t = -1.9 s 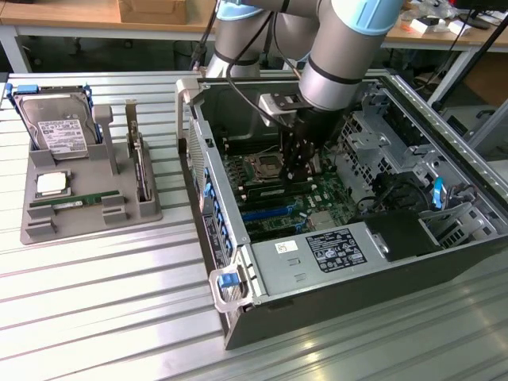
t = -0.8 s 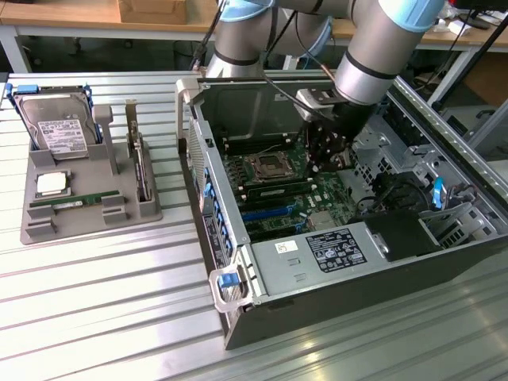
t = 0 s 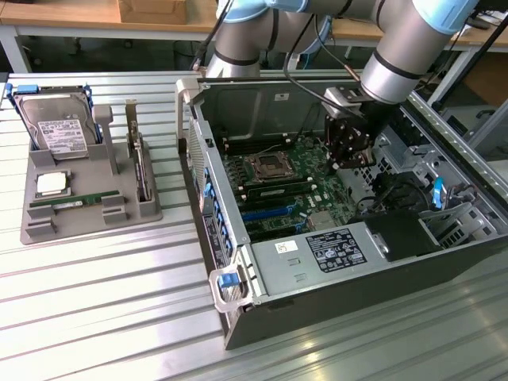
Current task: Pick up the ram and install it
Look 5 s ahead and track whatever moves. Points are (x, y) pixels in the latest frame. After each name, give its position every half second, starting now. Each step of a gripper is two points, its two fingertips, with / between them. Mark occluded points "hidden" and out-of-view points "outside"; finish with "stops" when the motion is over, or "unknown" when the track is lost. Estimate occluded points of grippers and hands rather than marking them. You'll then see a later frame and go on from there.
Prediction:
gripper: (329, 172)/(329, 172) (339, 167)/(339, 167) (342, 162)/(342, 162) (340, 163)/(340, 163) (324, 170)/(325, 170) (316, 176)/(317, 177) (311, 182)/(311, 182) (312, 180)/(312, 181) (306, 180)/(306, 180) (286, 183)/(286, 183) (270, 185)/(270, 186)

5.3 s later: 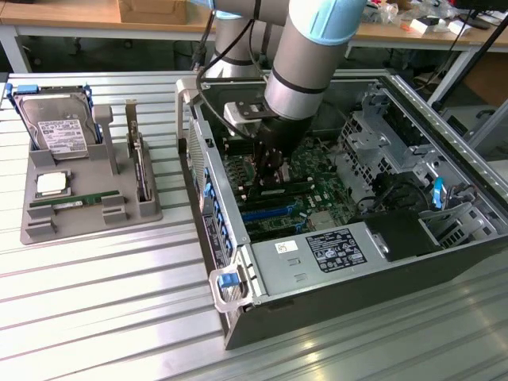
gripper: (260, 187)/(260, 188) (255, 191)/(255, 191) (258, 186)/(258, 186) (275, 182)/(275, 182) (294, 176)/(294, 176) (313, 173)/(313, 173) (325, 167)/(325, 167) (337, 153)/(338, 154) stops

